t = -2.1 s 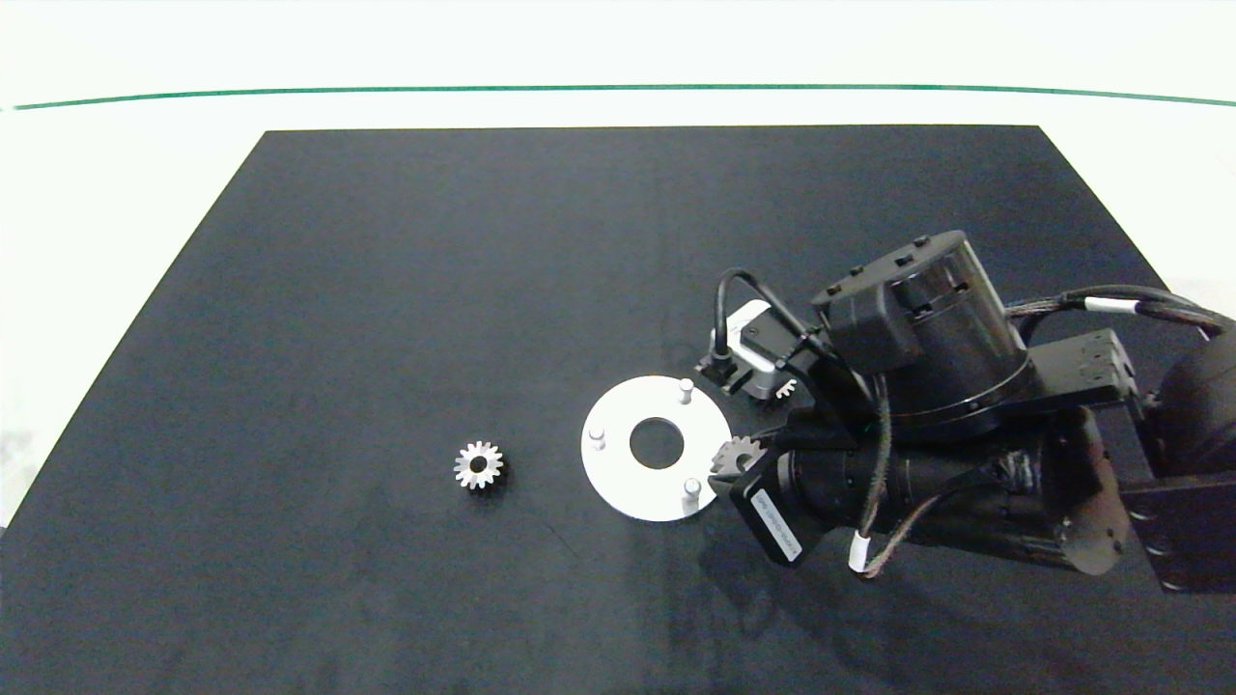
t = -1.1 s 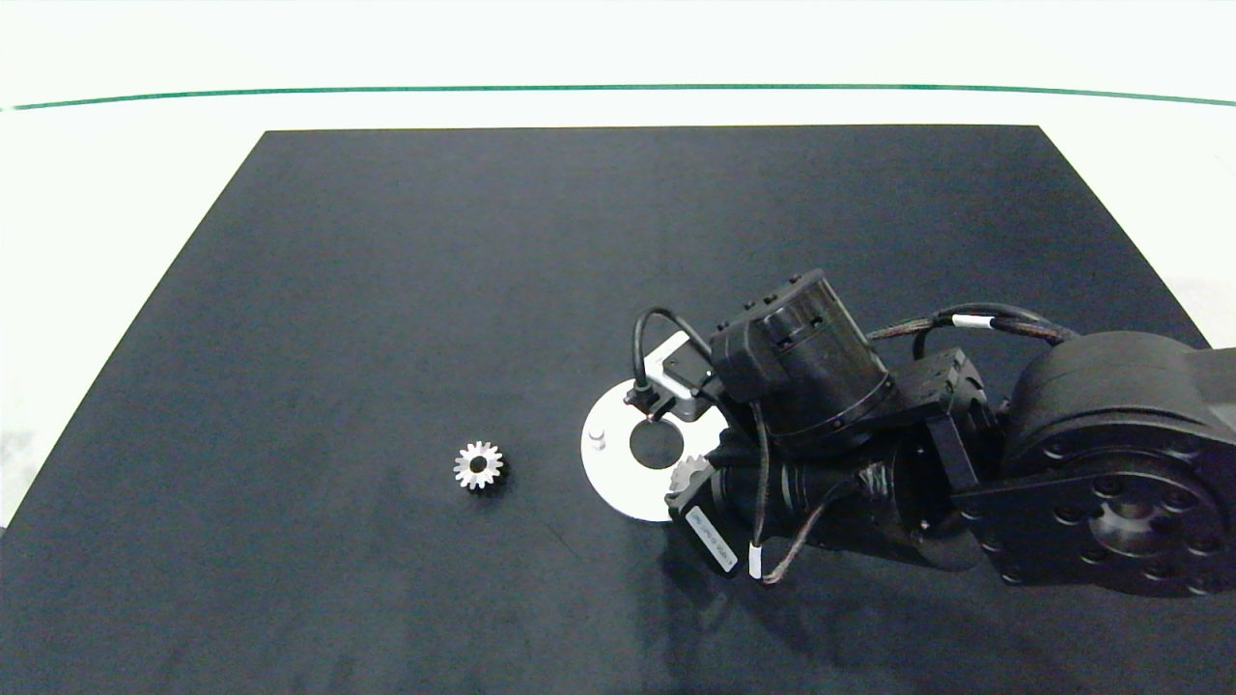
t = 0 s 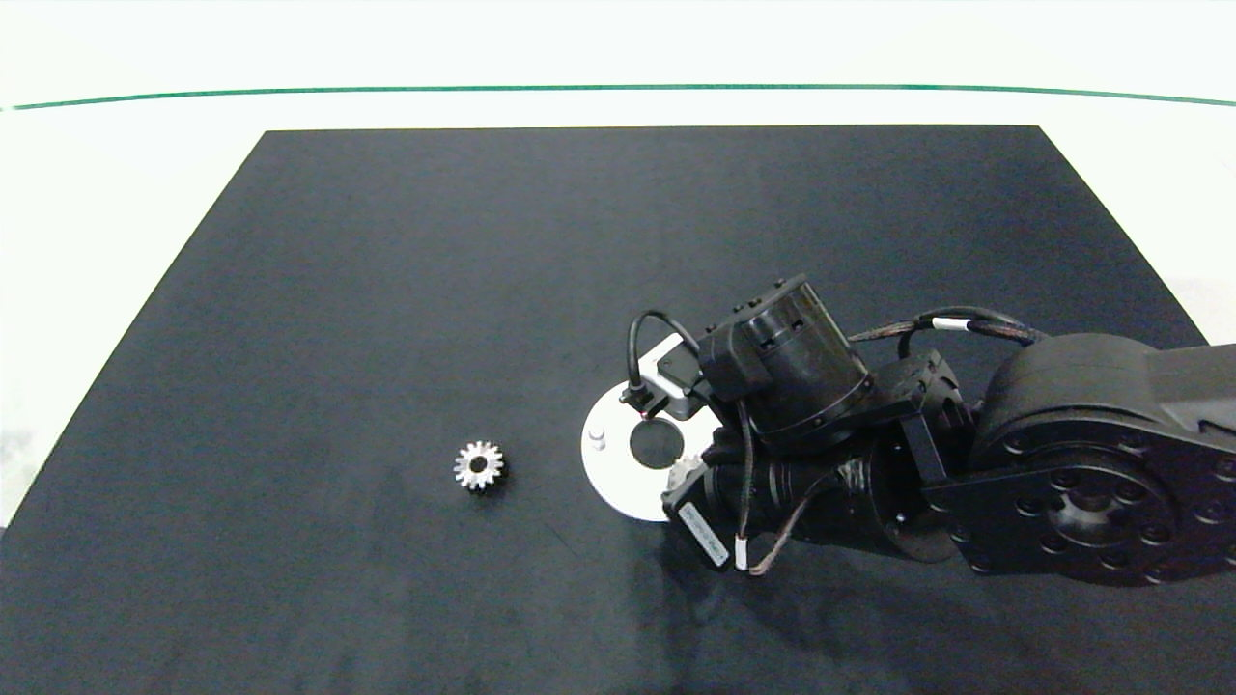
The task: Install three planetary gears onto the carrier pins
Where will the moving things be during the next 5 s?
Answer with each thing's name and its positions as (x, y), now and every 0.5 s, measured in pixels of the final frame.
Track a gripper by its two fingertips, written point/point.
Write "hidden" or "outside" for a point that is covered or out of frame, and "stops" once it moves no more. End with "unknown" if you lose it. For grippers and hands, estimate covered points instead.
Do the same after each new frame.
robot's right gripper: (644, 514)/(724, 435) (664, 482)/(749, 406) (778, 368)/(866, 325) (754, 377)/(837, 335) (743, 388)/(815, 350) (740, 383)/(800, 352) (746, 380)/(792, 356) (751, 379)/(786, 361) (757, 380)/(779, 368) (762, 386)/(772, 380) (768, 373)/(777, 368)

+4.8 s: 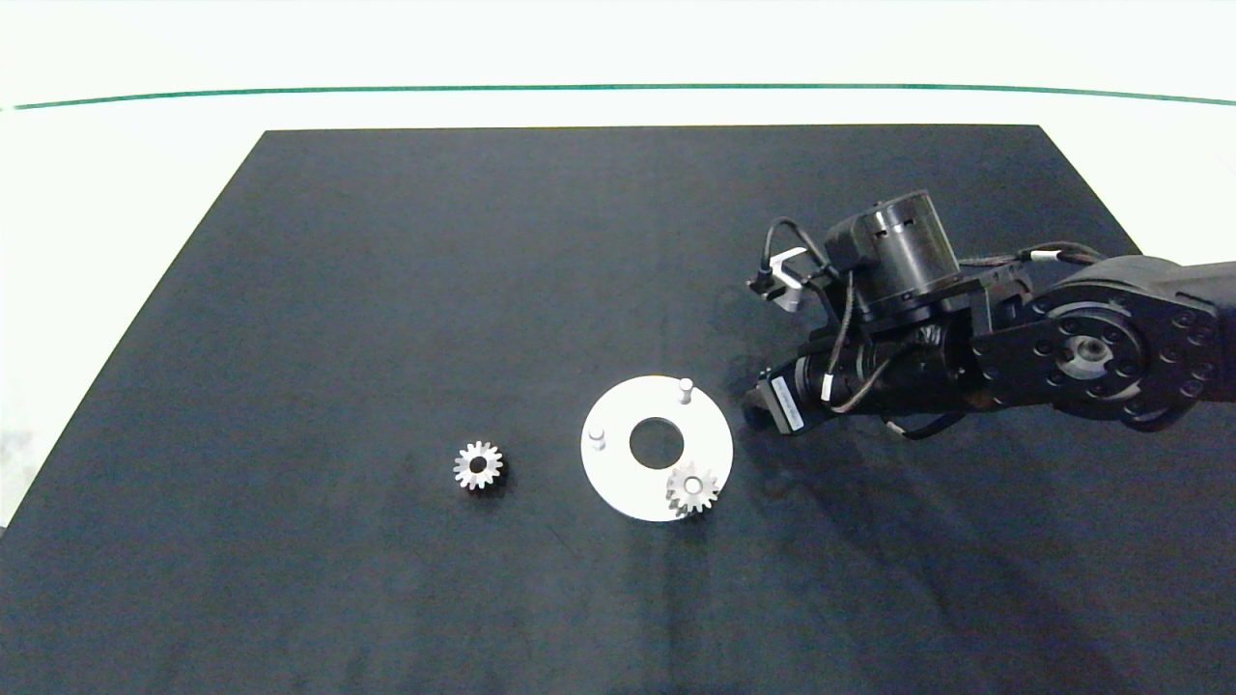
small silver gear: hidden (767, 359) (737, 361) (706, 363) (696, 368) (686, 372) (686, 379) stops
robot's left gripper: outside outside outside outside outside outside outside outside outside outside outside/(107, 681)
robot's right gripper: (766, 384)/(775, 380) (762, 355)/(771, 350) (720, 346)/(729, 340) (698, 359)/(707, 353) (679, 364)/(689, 358) (675, 366)/(684, 360) (676, 373)/(685, 367) (641, 399)/(720, 344) (644, 394)/(724, 339) (811, 361)/(926, 292) outside

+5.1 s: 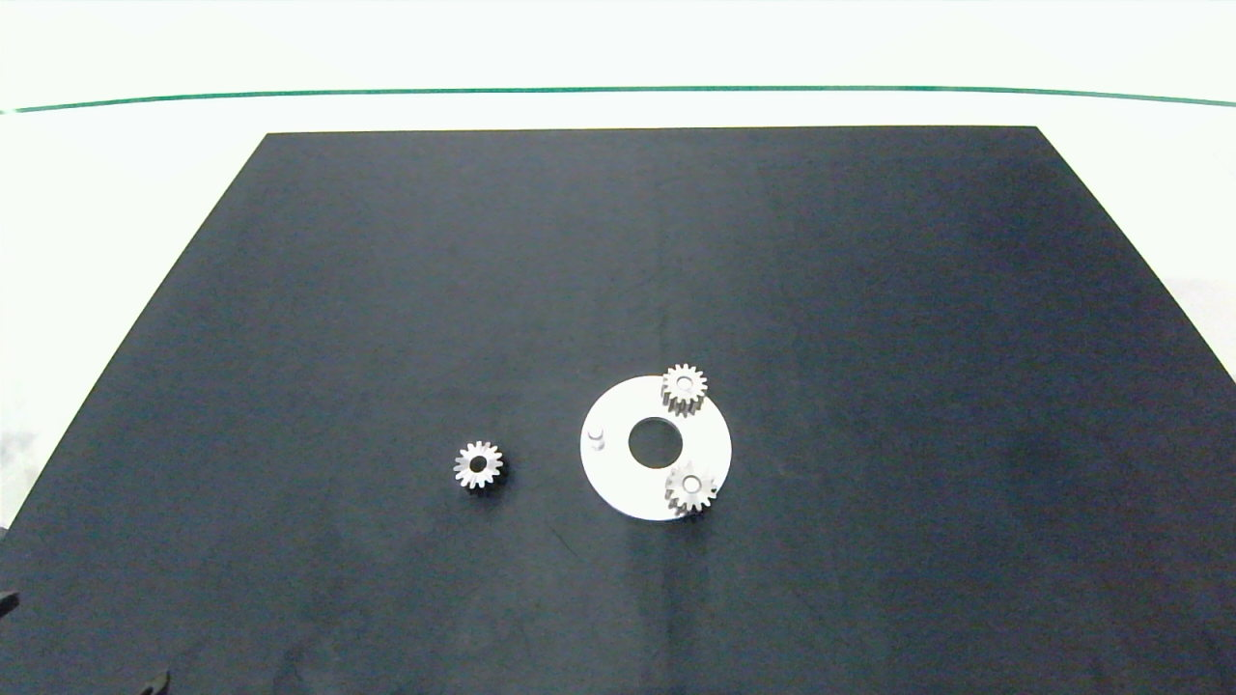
robot's left gripper: outside/(150, 675) (143, 551)/(266, 626) (273, 489)/(374, 563) (315, 482)/(410, 555) (351, 471)/(443, 544) (384, 465)/(471, 539) (419, 432)/(505, 497) (436, 440)/(514, 498) (443, 445)/(509, 494) (451, 454)/(504, 492) (462, 451)/(503, 480)

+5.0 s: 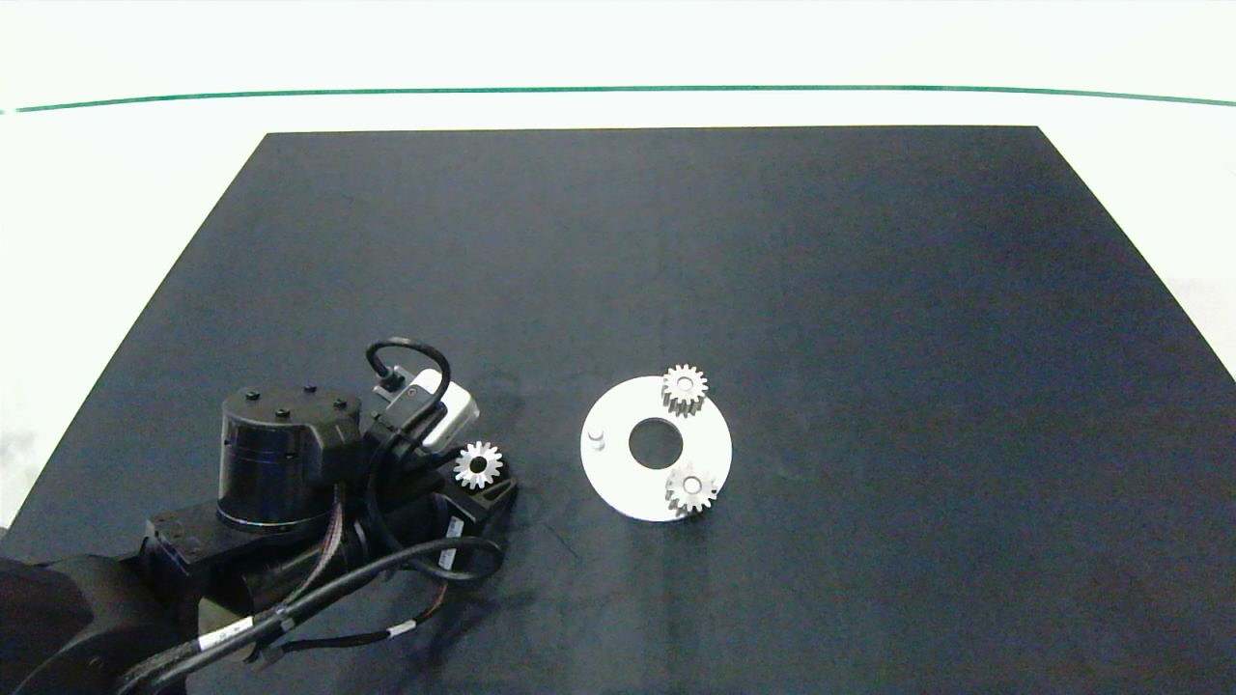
small silver gear: (479, 465) (479, 465) (477, 469) (488, 462) (535, 434) (563, 413) (579, 418) (583, 420) (585, 423) (594, 426) (601, 425)
robot's left gripper: (462, 451)/(503, 480) (468, 457)/(495, 476) (473, 465)/(488, 475) (485, 457)/(497, 465) (531, 429)/(543, 439) (568, 411)/(580, 421) (575, 407)/(587, 416) (577, 416)/(588, 426) (579, 418)/(591, 427) (586, 423)/(598, 432) (598, 417)/(610, 427)

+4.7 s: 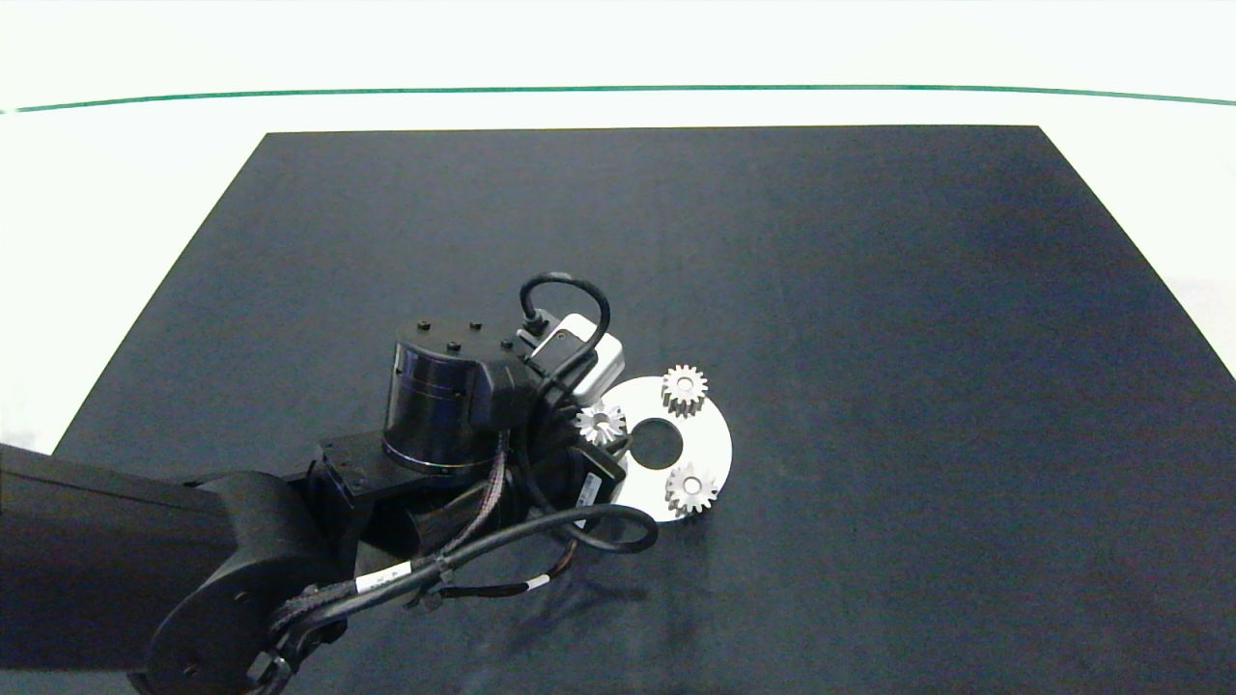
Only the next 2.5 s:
robot's left gripper: (595, 418)/(607, 428) (596, 416)/(607, 425) (592, 416)/(604, 425) (588, 420)/(599, 429) (572, 409)/(613, 441) (553, 390)/(638, 455)

